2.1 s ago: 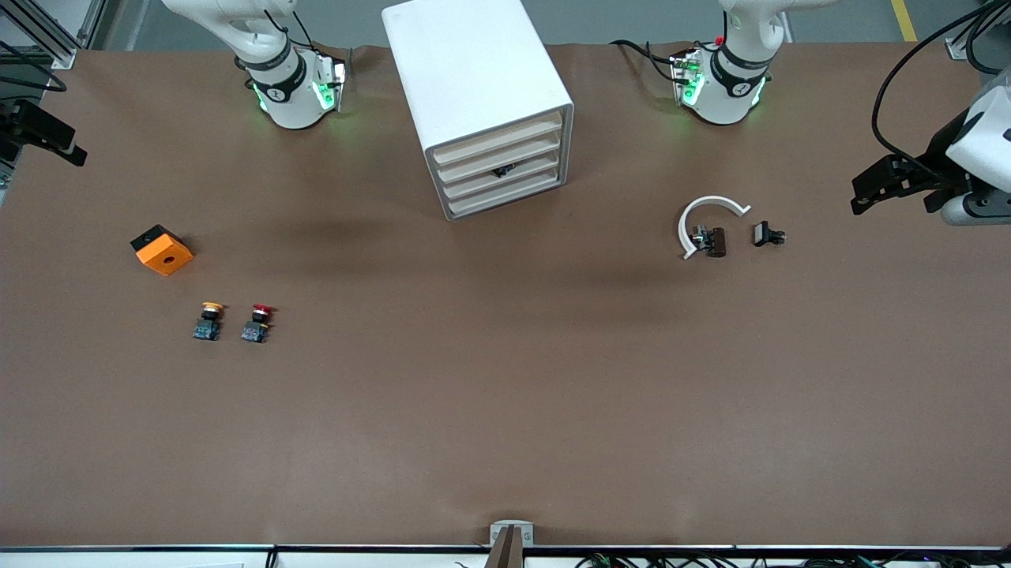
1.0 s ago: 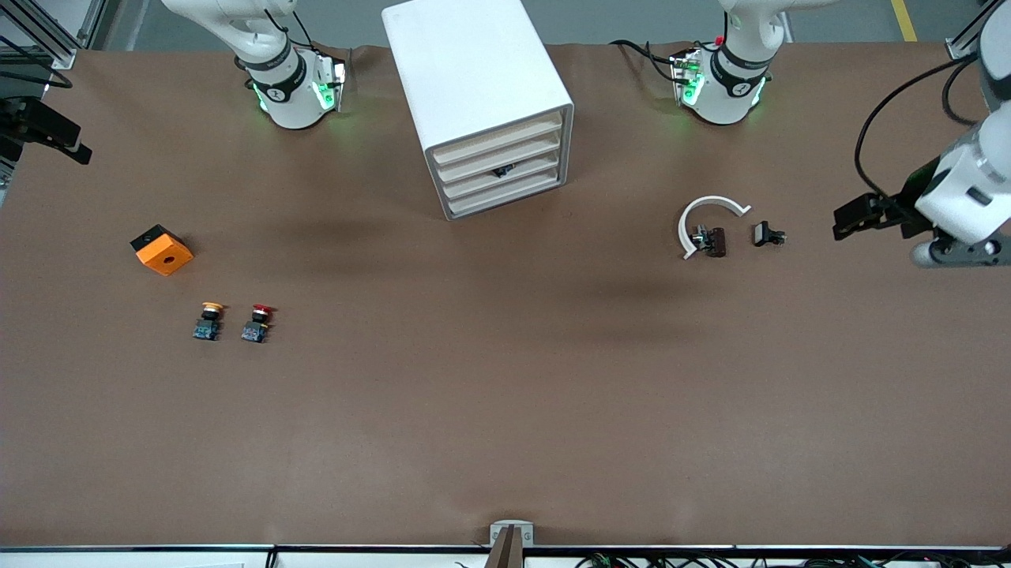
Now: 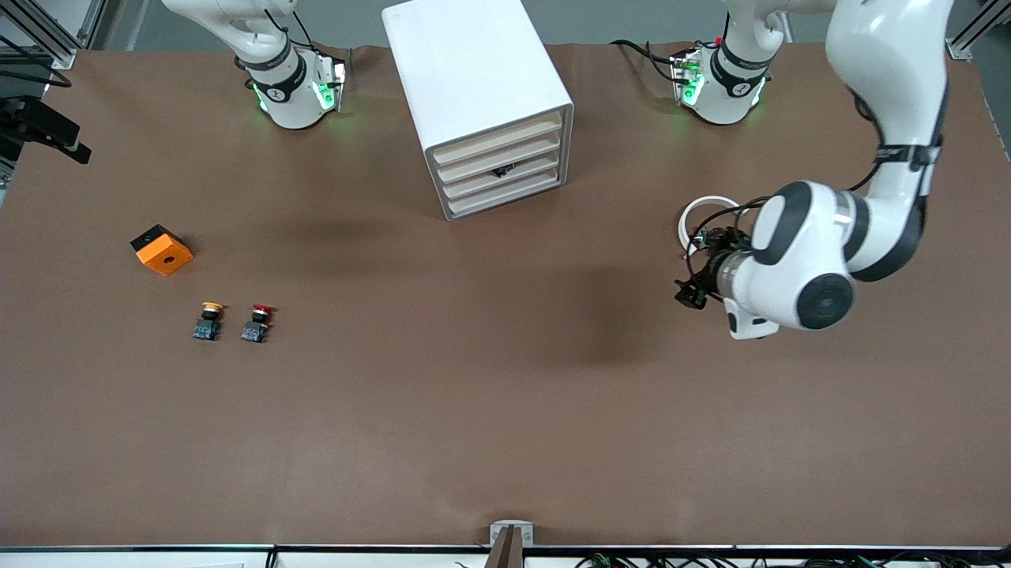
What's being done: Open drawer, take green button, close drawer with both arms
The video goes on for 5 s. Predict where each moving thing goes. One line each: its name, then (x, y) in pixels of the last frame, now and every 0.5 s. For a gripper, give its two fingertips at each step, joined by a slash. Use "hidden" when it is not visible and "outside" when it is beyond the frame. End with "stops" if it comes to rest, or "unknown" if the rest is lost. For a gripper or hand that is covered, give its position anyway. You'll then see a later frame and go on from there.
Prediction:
white drawer: (488, 145) (488, 145) (488, 145) (488, 145) (488, 145) (488, 145) (490, 149) (497, 165) (508, 190) (515, 207) (515, 207)
green push button: (504, 170) (504, 170) (504, 170) (504, 170) (504, 170) (504, 170) (506, 173) (515, 189) (528, 215) (537, 232) (537, 232)
robot's left gripper: (680, 282)/(709, 244) (632, 263)/(637, 222) (582, 243)/(577, 207) (547, 222)/(543, 198) (528, 199)/(523, 179) (517, 183)/(513, 167) (513, 176)/(512, 172) (530, 212)/(529, 208) (544, 239)/(543, 235) (555, 271)/(551, 250) (578, 305)/(575, 267)
robot's right gripper: (21, 155)/(87, 158) (16, 154)/(82, 157) (25, 172)/(89, 175) (62, 216)/(120, 220) (40, 232)/(98, 235) (67, 226)/(121, 241) (115, 225)/(164, 246) (189, 228)/(231, 259) (321, 226)/(359, 259) (414, 227)/(449, 259) (465, 219)/(497, 252)

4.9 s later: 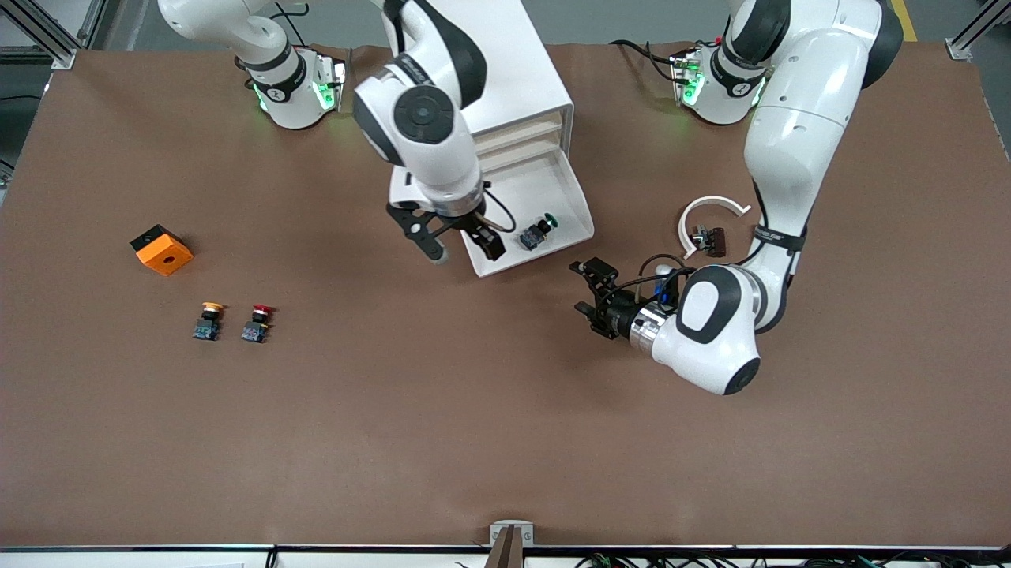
green push button: (537, 232) (537, 232) (537, 232) (537, 232) (537, 232) (537, 232) (537, 232) (537, 232) (533, 236) (489, 244) (389, 259)
robot's left gripper: (576, 302)/(571, 266) (614, 305)/(625, 258) (661, 292)/(684, 242) (675, 292)/(703, 247) (675, 279)/(716, 247) (680, 268)/(726, 250) (677, 271)/(721, 255) (664, 275)/(707, 260) (634, 276)/(674, 263) (588, 275)/(626, 261) (559, 265)/(596, 251)
robot's right gripper: (458, 221)/(490, 254) (490, 219)/(520, 251) (503, 225)/(532, 254) (507, 222)/(537, 250) (511, 224)/(541, 252) (513, 223)/(542, 250) (516, 228)/(539, 250) (523, 234)/(536, 246) (522, 238)/(535, 251) (477, 244)/(493, 256) (356, 277)/(377, 286)

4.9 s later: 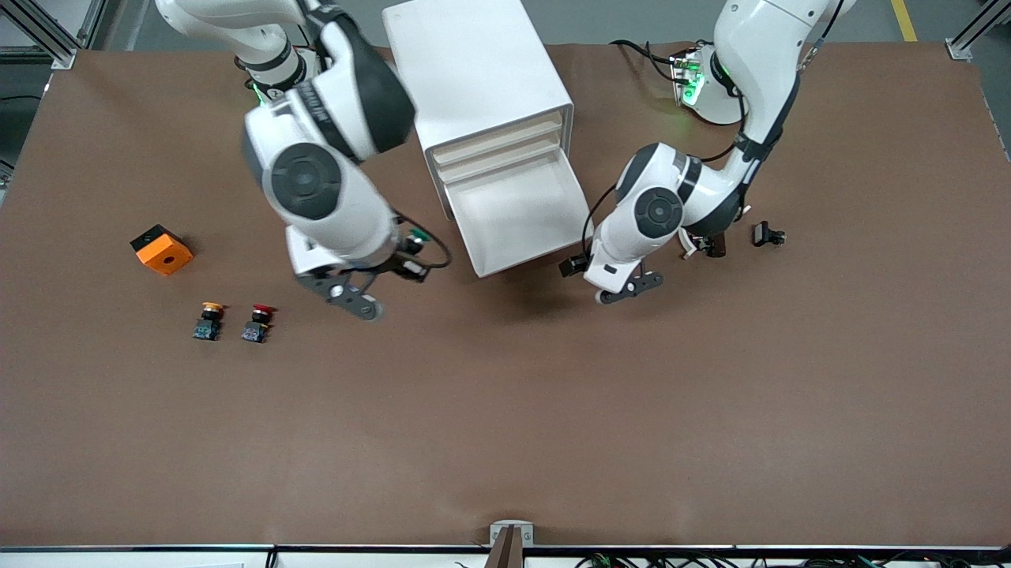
white drawer: (515, 207) (505, 184) (495, 161) (489, 147) stops
green push button: (409, 246) (342, 290) (292, 324) (296, 328) (296, 329) (302, 328) (310, 327) stops
robot's left gripper: (568, 271)/(606, 257) (541, 250)/(578, 235) (515, 221)/(549, 204) (500, 201)/(534, 184) (497, 199)/(531, 181) (545, 264)/(579, 242) (623, 302)/(663, 280) (730, 295)/(777, 276) (818, 264)/(878, 251) (868, 233)/(938, 227) (876, 218)/(948, 211)
robot's right gripper: (390, 263)/(410, 273) (309, 327)/(329, 333) (274, 342)/(294, 347) (285, 344)/(303, 348) (280, 341)/(297, 345) (281, 341)/(298, 344) (296, 337)/(313, 340) (281, 326)/(316, 334) (219, 309)/(265, 316) (123, 280)/(175, 286) (87, 253)/(143, 257)

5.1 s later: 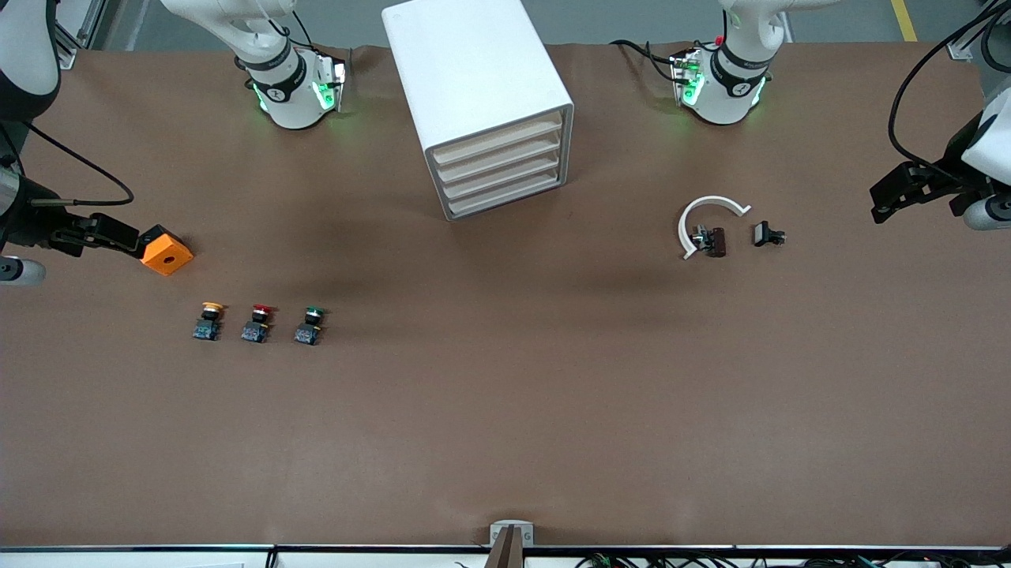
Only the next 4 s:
robot's left gripper: (877, 219)/(949, 212) (873, 219)/(944, 212) (849, 217)/(915, 213) (850, 203)/(917, 199) stops
robot's right gripper: (83, 251)/(141, 253) (54, 237)/(117, 238) (48, 227)/(113, 228) (36, 204)/(101, 205) (36, 192)/(98, 195) (56, 183)/(118, 183) stops

